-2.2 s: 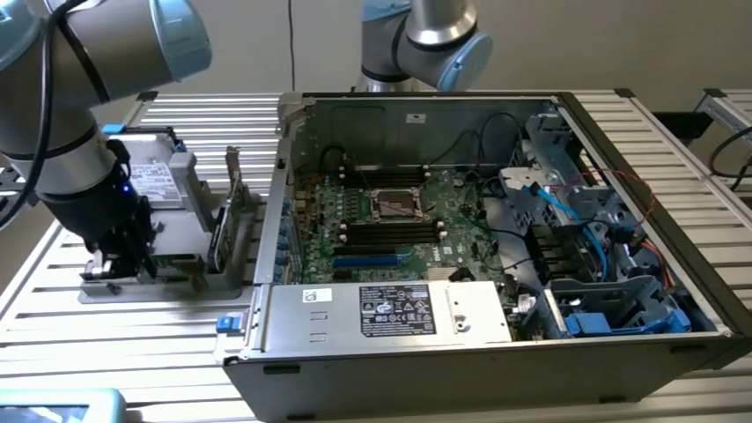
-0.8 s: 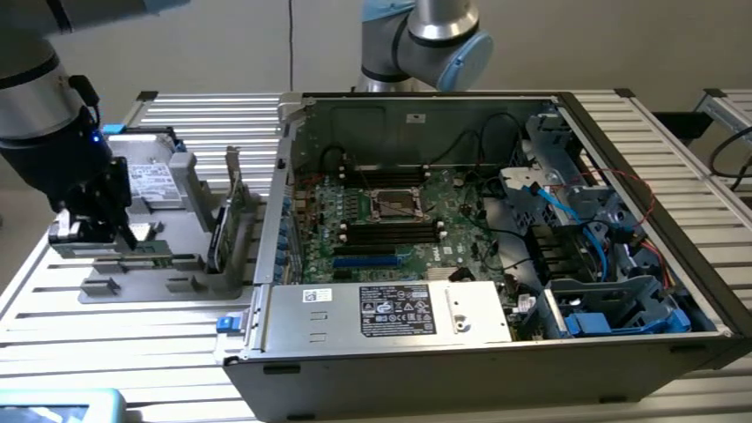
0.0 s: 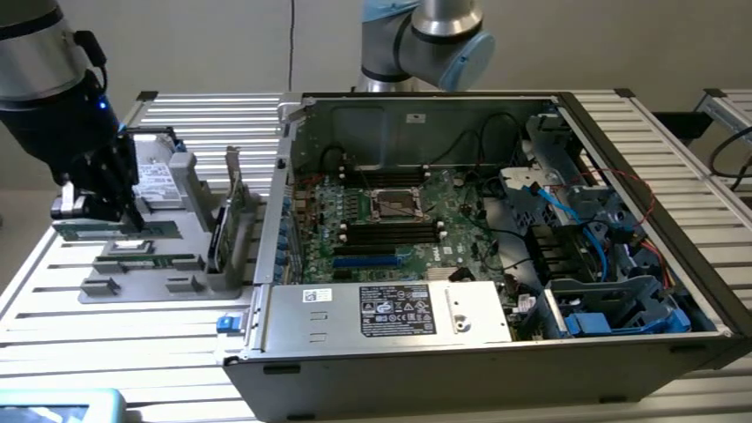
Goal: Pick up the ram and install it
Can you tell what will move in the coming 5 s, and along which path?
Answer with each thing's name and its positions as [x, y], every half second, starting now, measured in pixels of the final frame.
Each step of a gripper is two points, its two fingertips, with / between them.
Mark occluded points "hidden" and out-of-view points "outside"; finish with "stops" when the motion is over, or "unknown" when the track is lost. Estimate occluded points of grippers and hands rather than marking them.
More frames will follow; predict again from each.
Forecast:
green RAM stick: [119, 230] [129, 219] [140, 208] [154, 196] [169, 184] [185, 172] [206, 166] [228, 162] [251, 159] [273, 156] [295, 155]
gripper: [134, 227]/[133, 229] [144, 214]/[143, 216] [157, 203]/[156, 205] [173, 192]/[173, 194] [190, 180]/[189, 182] [207, 167]/[206, 169] [225, 158]/[225, 160] [247, 154]/[247, 156] [270, 153]/[270, 155] [293, 152]/[293, 154] [317, 151]/[317, 153]

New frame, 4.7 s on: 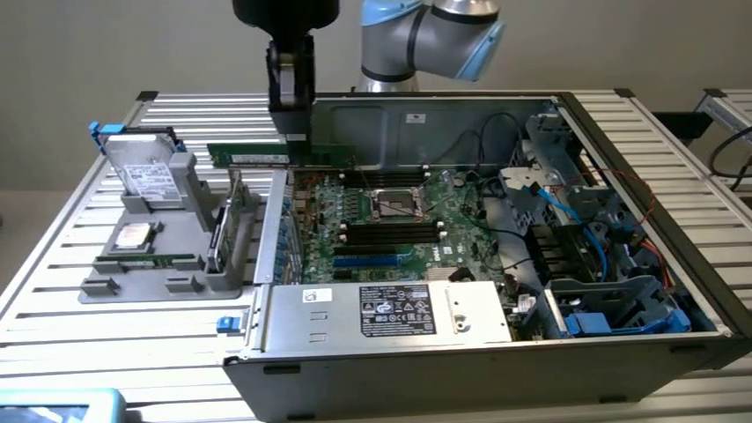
green RAM stick: [282, 155] [304, 155] [328, 153] [354, 150] [364, 143] [375, 135] [380, 131] [385, 126] [390, 121] stops
gripper: [303, 152]/[303, 154] [326, 152]/[326, 153] [350, 151]/[350, 153] [372, 148]/[372, 150] [385, 139]/[385, 141] [393, 130]/[394, 132] [401, 123]/[402, 124] [407, 120]/[408, 121] stops

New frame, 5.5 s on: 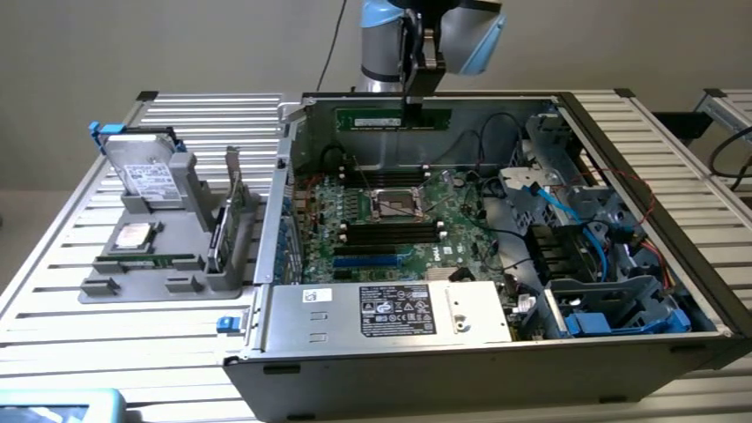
green RAM stick: [394, 120] [394, 120] [394, 120] [394, 121] [394, 125] [394, 130] [394, 135] [395, 140] [395, 145] [395, 149] [395, 152]
gripper: [409, 116]/[410, 117] [409, 116]/[410, 117] [409, 116]/[410, 117] [409, 117]/[410, 119] [409, 123]/[409, 124] [409, 127]/[410, 129] [409, 132]/[410, 134] [409, 137]/[409, 139] [409, 142]/[409, 143] [409, 145]/[409, 147] [409, 149]/[409, 150]

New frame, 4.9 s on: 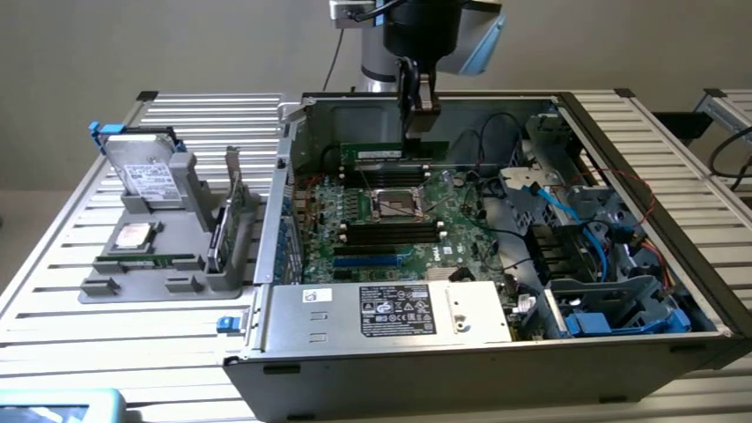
green RAM stick: [395, 152] [395, 152] [394, 153] [394, 154] [392, 154] [392, 159] [391, 164] [390, 168] [390, 170] [390, 172] [391, 176]
gripper: [409, 148]/[409, 150] [409, 149]/[409, 151] [409, 150]/[409, 151] [408, 150]/[409, 152] [407, 151]/[408, 153] [406, 155]/[406, 157] [404, 161]/[405, 162] [404, 165]/[405, 166] [404, 166]/[404, 167] [404, 168]/[405, 170] [404, 174]/[404, 175]

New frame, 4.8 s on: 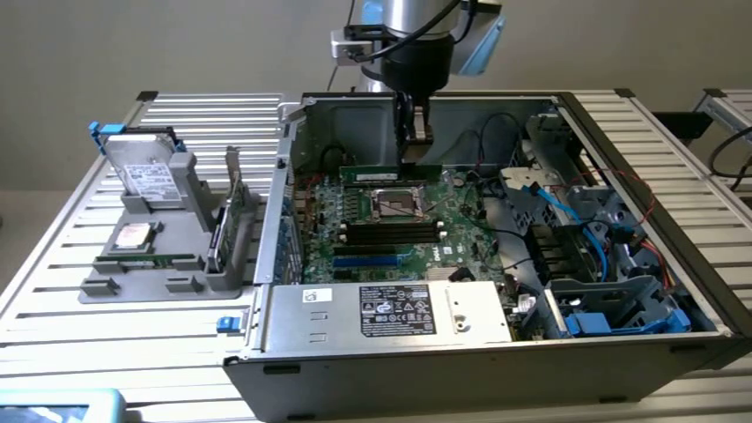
green RAM stick: [390, 174] [391, 180] [392, 186] [392, 193] [393, 197] [394, 201] [394, 205] [395, 209] stops
gripper: [404, 171]/[405, 173] [404, 177]/[405, 178] [405, 184]/[405, 185] [406, 190]/[406, 192] [407, 196]/[407, 197] [407, 201]/[407, 203] [407, 205]/[408, 206] [408, 207]/[408, 208] stops

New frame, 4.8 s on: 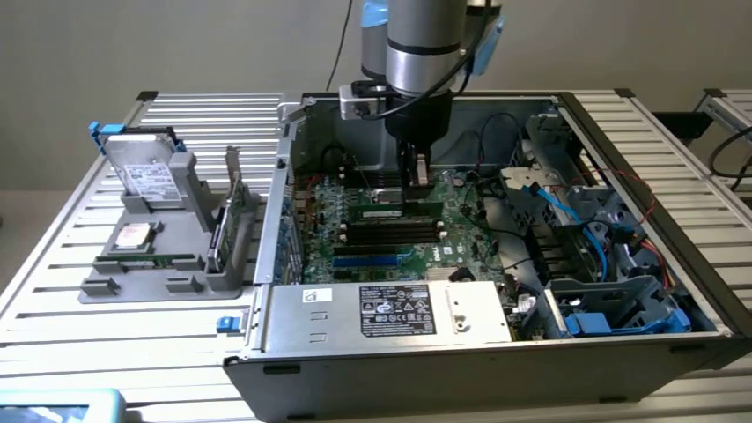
gripper: [408, 210]/[408, 211] [407, 213]/[408, 215] [407, 216]/[407, 217] [407, 217]/[407, 219] [407, 219]/[407, 220] stops

